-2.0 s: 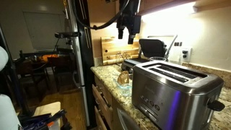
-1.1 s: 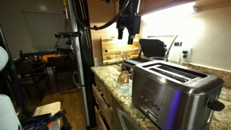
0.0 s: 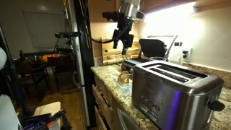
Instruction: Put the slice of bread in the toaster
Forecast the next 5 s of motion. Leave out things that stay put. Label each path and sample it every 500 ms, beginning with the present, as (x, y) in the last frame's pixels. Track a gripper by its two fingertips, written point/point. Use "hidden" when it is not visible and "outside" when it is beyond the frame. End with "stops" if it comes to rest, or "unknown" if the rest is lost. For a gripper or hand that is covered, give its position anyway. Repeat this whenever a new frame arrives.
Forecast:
slice of bread: (123, 78) (123, 78) (123, 78) (123, 78) (123, 78) (123, 78) (123, 78) (123, 78) (123, 78) (124, 78) (126, 75)
gripper: (123, 54)/(115, 49) (122, 60)/(115, 54) (121, 64)/(115, 58) (121, 67)/(115, 60) (122, 70)/(116, 64) (123, 73)/(117, 66) (123, 75)/(118, 68) (125, 76)/(119, 69) (127, 78)/(121, 71) (127, 78)/(123, 74) (128, 76)/(127, 75)

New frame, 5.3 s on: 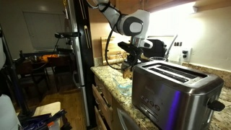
slice of bread: (129, 72) (136, 62) (143, 53) (156, 42) (163, 41) (160, 44) (157, 49) (154, 55) (156, 56) (157, 59) (160, 63)
gripper: (131, 71)/(131, 71) (139, 58)/(138, 57) (145, 50)/(144, 49) (158, 38)/(157, 37) (166, 36)/(166, 36) (162, 40)/(163, 40) (158, 44)/(159, 44) (156, 51)/(157, 50) (156, 52)/(157, 52) (158, 55)/(159, 54) (160, 57)/(162, 56)

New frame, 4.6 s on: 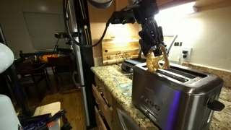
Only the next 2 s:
slice of bread: (158, 60) (160, 64) (163, 81) (164, 86) (164, 86)
gripper: (158, 55)/(160, 54) (161, 59)/(162, 58) (160, 64)/(164, 61) stops

